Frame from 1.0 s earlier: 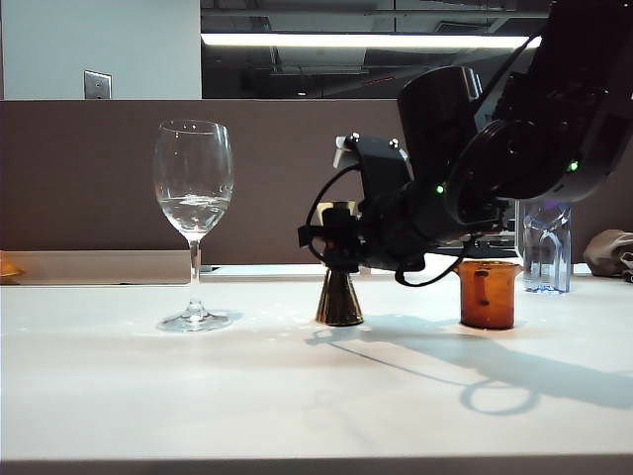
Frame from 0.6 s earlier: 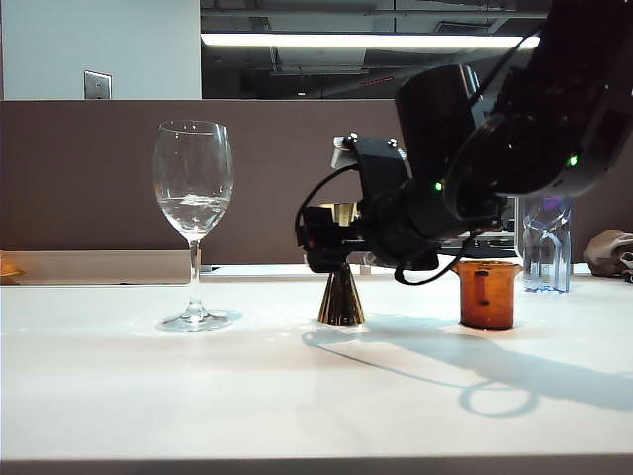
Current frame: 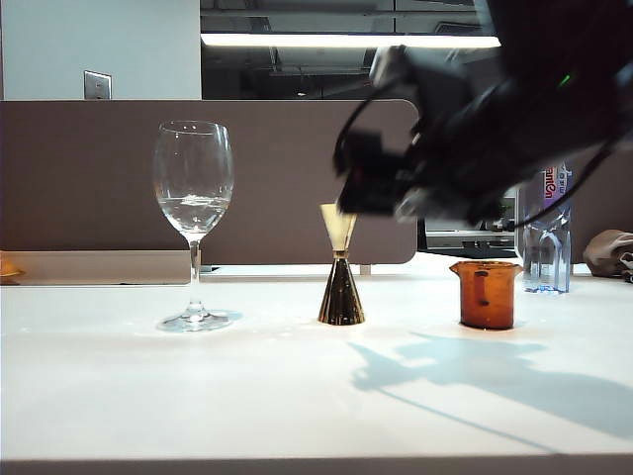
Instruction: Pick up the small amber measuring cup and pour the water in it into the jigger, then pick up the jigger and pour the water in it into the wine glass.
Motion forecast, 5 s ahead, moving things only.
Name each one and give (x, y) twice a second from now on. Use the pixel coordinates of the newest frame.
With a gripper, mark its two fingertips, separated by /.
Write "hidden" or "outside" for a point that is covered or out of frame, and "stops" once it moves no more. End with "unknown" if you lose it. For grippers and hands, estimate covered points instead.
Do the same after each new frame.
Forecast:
robot's right gripper: (337, 209)/(400, 214) (445, 181)/(449, 182) (545, 214)/(549, 214) (610, 232)/(615, 232) (617, 206)/(622, 206) outside outside outside stops

